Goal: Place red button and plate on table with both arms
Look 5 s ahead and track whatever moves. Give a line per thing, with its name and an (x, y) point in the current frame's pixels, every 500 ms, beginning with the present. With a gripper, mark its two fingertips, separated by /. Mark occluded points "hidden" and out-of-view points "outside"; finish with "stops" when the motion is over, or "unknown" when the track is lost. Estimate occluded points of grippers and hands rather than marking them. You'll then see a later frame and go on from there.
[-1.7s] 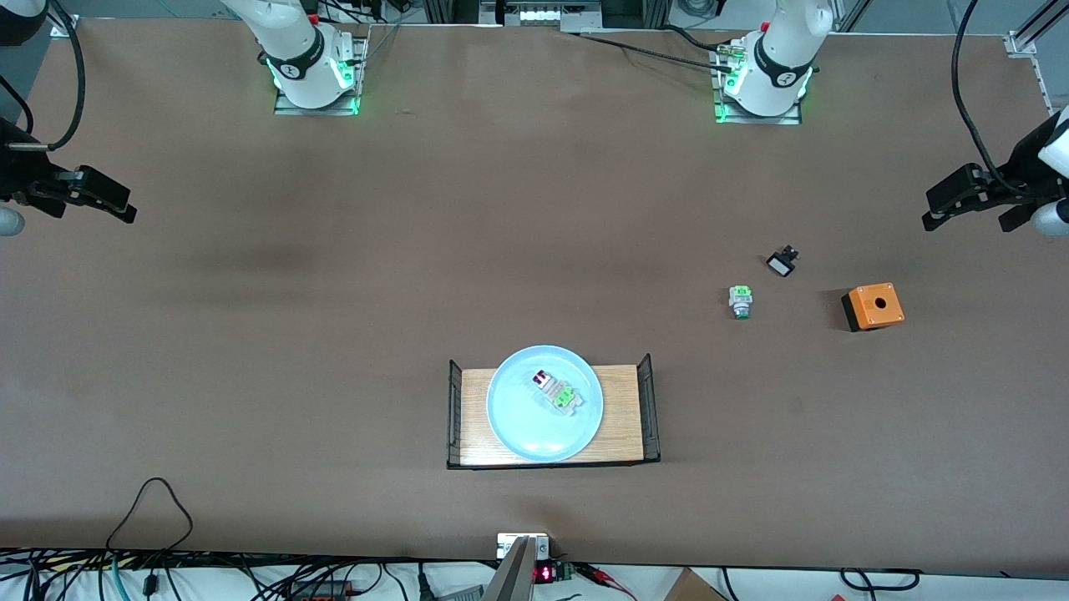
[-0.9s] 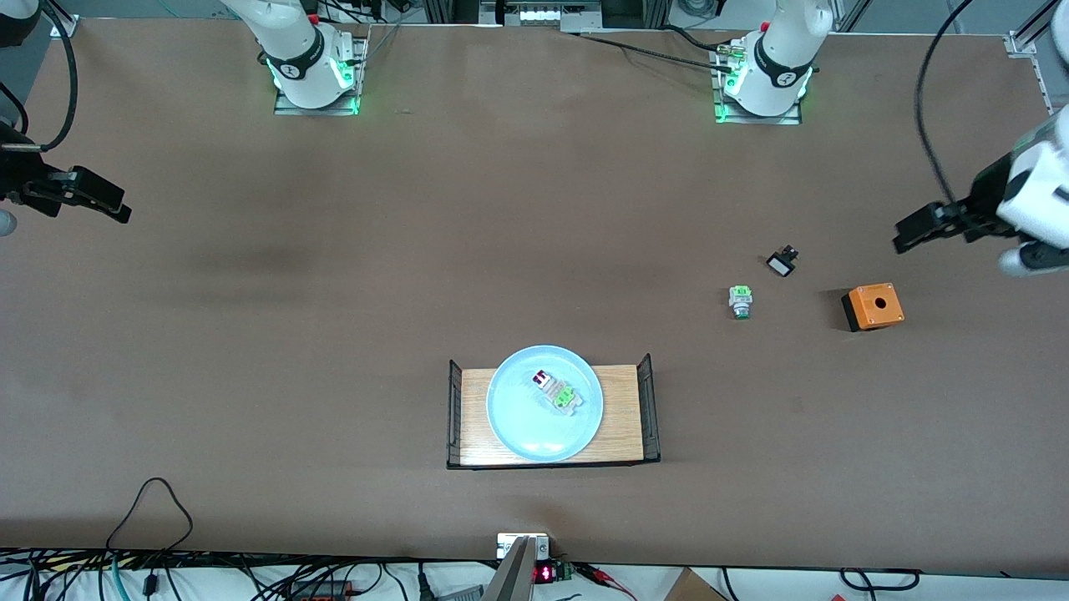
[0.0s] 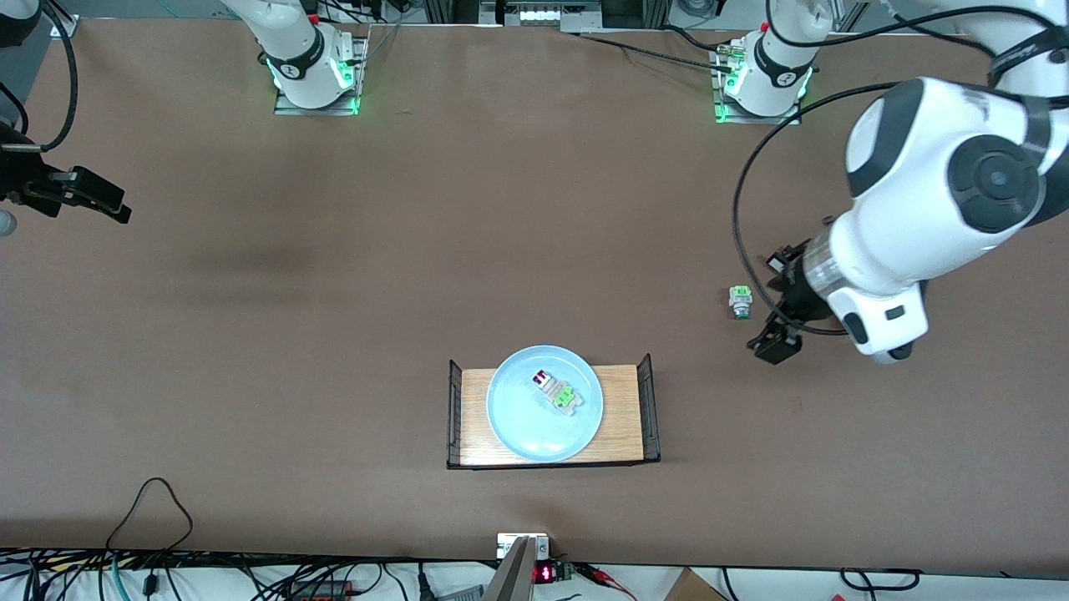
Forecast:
robot's left gripper: (751, 347)/(769, 291) (676, 373)/(681, 314) (609, 377)/(629, 328) (581, 375)/(614, 335) (573, 376)/(610, 338) (569, 384)/(605, 347) (551, 389)/(591, 356) (545, 400)/(586, 369) (540, 406)/(582, 377) (549, 406)/(571, 391) (553, 408)/(572, 394)

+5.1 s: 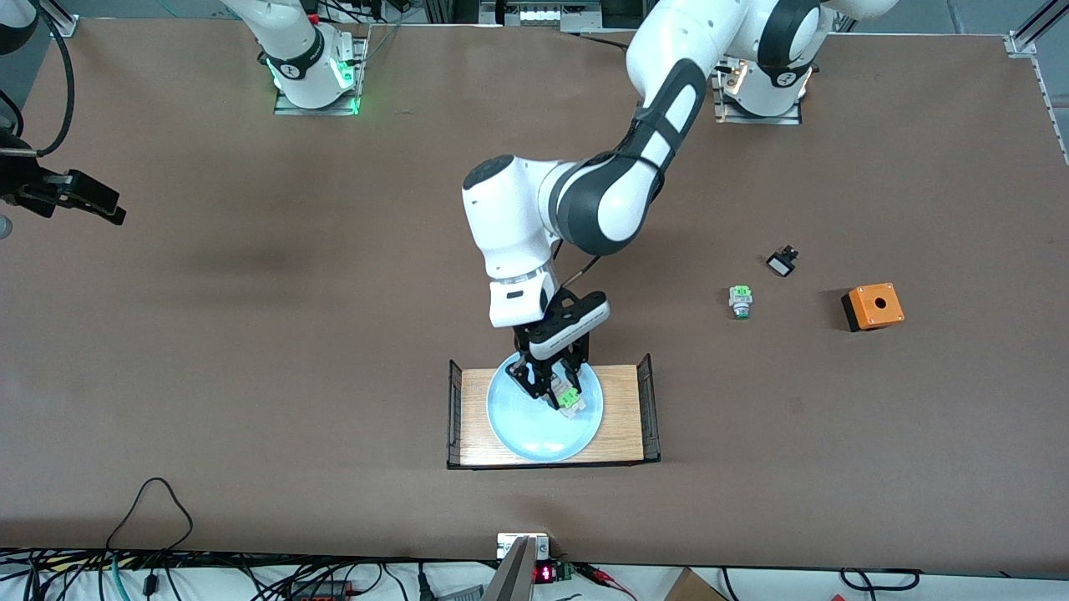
red button with white-green body: (561, 391) (585, 369) hidden hidden (850, 384) (848, 387) (834, 387) (828, 387) stops
robot's left gripper: (556, 407)/(575, 393) (580, 384)/(601, 369) (661, 387)/(685, 373) (778, 386)/(804, 379) (842, 398)/(865, 397) (836, 398)/(855, 396) (823, 398)/(842, 397) (816, 397)/(835, 396) (809, 394)/(838, 393) (825, 391)/(867, 390) (874, 379)/(921, 370)
robot's right gripper: (55, 212)/(120, 219) (51, 212)/(116, 219) (50, 212)/(115, 219) (75, 215)/(135, 220) (124, 211)/(180, 224) (256, 210)/(304, 232) (368, 233)/(414, 261) (427, 256)/(468, 286) (458, 276)/(495, 307) (466, 301)/(498, 335) (471, 304)/(501, 337)

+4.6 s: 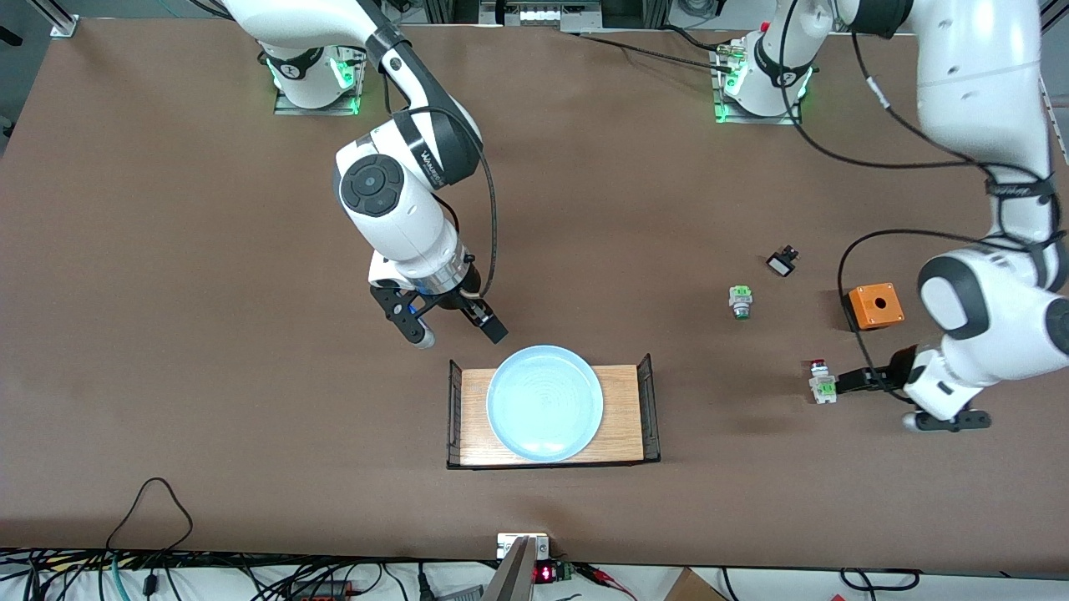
light blue plate: (545, 402) (545, 402) (545, 402) (543, 399) (537, 391) (532, 387) (535, 386) (514, 374) (454, 349) (393, 327) (333, 307)
robot's left gripper: (840, 389)/(883, 387) (890, 371)/(939, 362) (936, 333)/(989, 321) (952, 280)/(1018, 276) (963, 223)/(1035, 224) (944, 205)/(1017, 209) (936, 200)/(1007, 204) (931, 199)/(1002, 204) stops
robot's right gripper: (467, 301)/(498, 335) (476, 303)/(507, 336) (479, 310)/(509, 343) (484, 328)/(510, 362) (490, 338)/(507, 358) (496, 346)/(502, 353) (506, 348)/(506, 349) (498, 328)/(499, 329) (426, 305)/(426, 305) (328, 294)/(329, 295) (257, 283)/(258, 283)

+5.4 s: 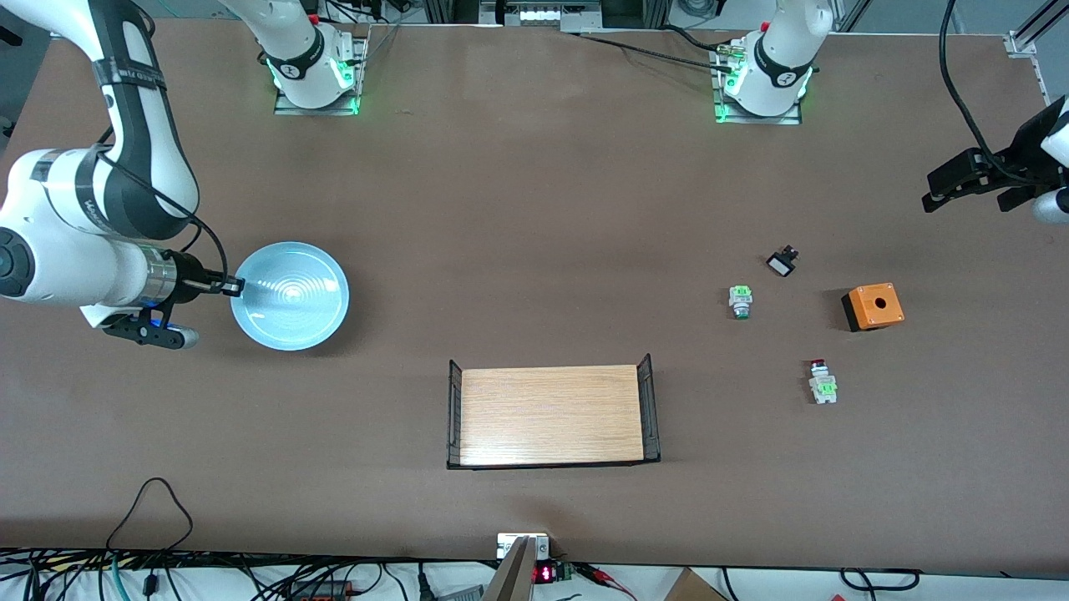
robot's right gripper: (239, 283)/(240, 283) (250, 278)/(251, 279) (243, 272)/(244, 272) (227, 273)/(245, 274) (192, 273)/(239, 278) (170, 257)/(226, 265) (108, 254)/(170, 264) (74, 248)/(136, 256) (75, 242)/(138, 245) (72, 239)/(136, 242) (58, 231)/(123, 235)

